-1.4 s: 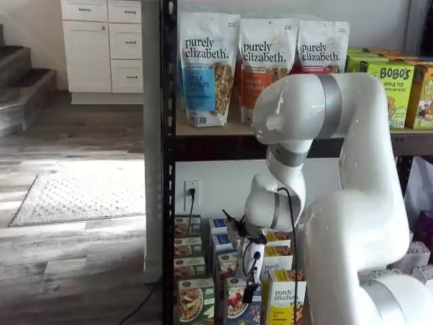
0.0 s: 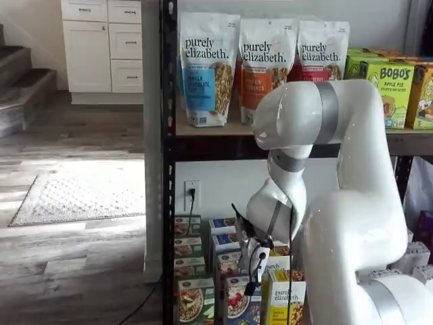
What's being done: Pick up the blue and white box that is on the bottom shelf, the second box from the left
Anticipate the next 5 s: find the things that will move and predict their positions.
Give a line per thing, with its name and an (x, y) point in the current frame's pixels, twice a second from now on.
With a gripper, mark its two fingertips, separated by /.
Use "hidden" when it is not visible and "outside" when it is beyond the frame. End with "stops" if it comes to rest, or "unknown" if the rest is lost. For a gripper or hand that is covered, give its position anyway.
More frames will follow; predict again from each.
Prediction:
blue and white cereal box: (242, 309) (242, 309) (242, 309) (242, 309) (242, 309) (242, 309) (243, 310) (245, 312) (249, 314) (253, 317) (257, 314)
robot gripper: (248, 295)/(250, 290) (245, 296)/(248, 291) (243, 298)/(245, 292) (241, 299)/(243, 292) (239, 302)/(242, 292) (239, 304)/(241, 291) (240, 304)/(243, 292) (243, 306)/(245, 293) (247, 308)/(249, 295) (250, 310)/(252, 297) (254, 305)/(256, 292)

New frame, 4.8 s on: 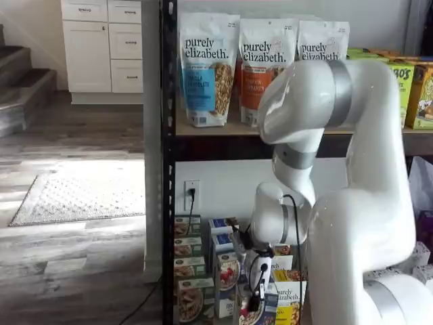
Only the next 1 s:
blue and white cereal box: (256, 318) (259, 307) (261, 298)
robot gripper: (252, 311)/(254, 299) (256, 296)/(258, 282) (258, 283)/(261, 269)

